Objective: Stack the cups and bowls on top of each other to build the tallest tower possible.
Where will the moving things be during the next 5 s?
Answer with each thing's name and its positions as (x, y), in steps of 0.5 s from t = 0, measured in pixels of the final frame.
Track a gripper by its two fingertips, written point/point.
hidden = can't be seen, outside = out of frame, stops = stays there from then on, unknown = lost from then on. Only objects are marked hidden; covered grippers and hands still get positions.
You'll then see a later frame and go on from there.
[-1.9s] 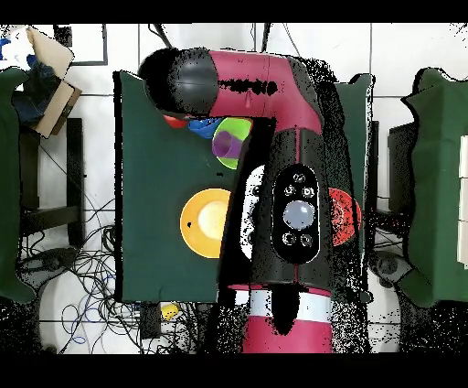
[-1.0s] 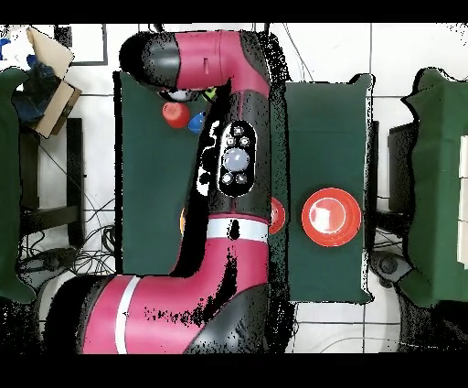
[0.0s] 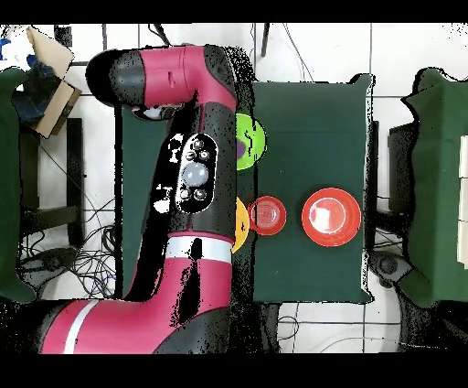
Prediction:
small green bowl: hidden hidden (211, 123) (223, 130) (233, 137) (232, 137) (228, 137) (220, 137) (214, 139) (218, 146) (231, 151)
gripper: (191, 95)/(191, 95) (190, 100)/(190, 100) (198, 110)/(198, 110) (211, 116)/(211, 116) (223, 123)/(223, 123) (223, 125)/(223, 125) (218, 123)/(218, 123) (211, 123)/(211, 123) (204, 125)/(204, 125) (211, 132)/(211, 132) (224, 135)/(224, 135)

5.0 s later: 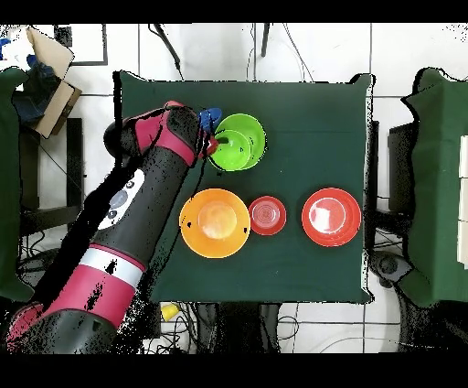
small green bowl: (231, 151) (234, 149) (239, 144) (249, 141) (250, 139) (249, 137) (245, 137) (243, 140) (235, 144) (224, 144) (220, 139)
gripper: (224, 135)/(224, 135) (227, 134)/(227, 134) (232, 128)/(232, 128) (244, 124)/(244, 124) (246, 122)/(246, 122) (242, 120)/(242, 120) (239, 119)/(239, 119) (233, 126)/(233, 126) (225, 127)/(225, 127) (215, 127)/(215, 127) (212, 124)/(212, 124)

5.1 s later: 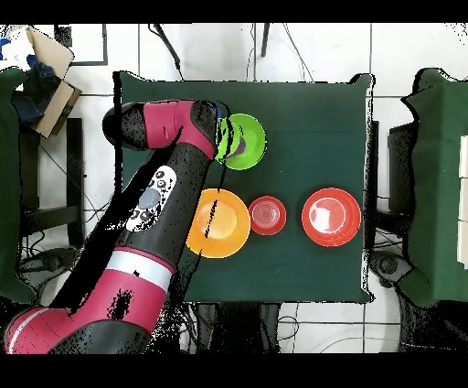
small green bowl: (219, 138) (220, 133) (218, 139) (213, 142) (214, 144) (220, 147) (221, 152) (223, 155) (237, 156) (244, 151) (247, 144)
gripper: (212, 121)/(212, 121) (212, 115)/(212, 115) (210, 122)/(210, 122) (203, 125)/(203, 125) (207, 126)/(207, 126) (213, 131)/(213, 131) (214, 136)/(214, 136) (217, 140)/(217, 140) (232, 140)/(232, 140) (237, 135)/(237, 135) (242, 131)/(242, 131)

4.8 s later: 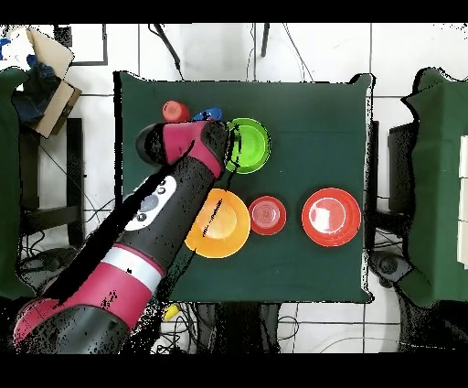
gripper: (238, 132)/(238, 132) (246, 130)/(246, 130) (242, 127)/(242, 127) (242, 124)/(242, 124) (242, 124)/(242, 124) (240, 125)/(240, 125) (240, 125)/(240, 125) (232, 119)/(239, 131) (225, 120)/(232, 133) stops

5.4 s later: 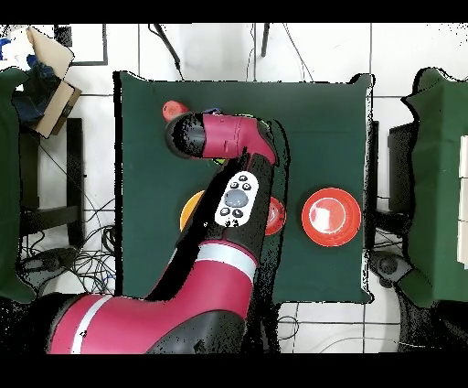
gripper: (227, 123)/(235, 135) (242, 125)/(250, 137) (251, 126)/(260, 138) (250, 120)/(258, 133) (240, 115)/(247, 127) (233, 114)/(241, 126) (232, 116)/(240, 129) (230, 121)/(239, 133) (229, 122)/(238, 134) (233, 121)/(242, 133) (242, 118)/(250, 130)

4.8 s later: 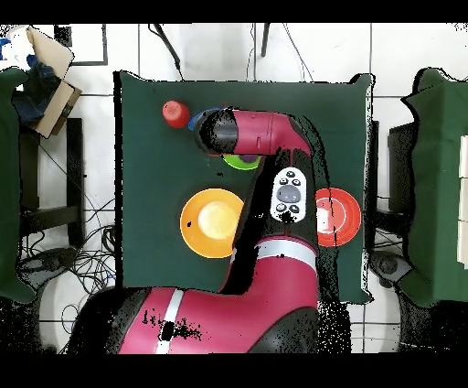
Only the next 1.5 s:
gripper: (239, 119)/(248, 131) (242, 118)/(250, 131) (230, 125)/(238, 138) (221, 132)/(230, 144)

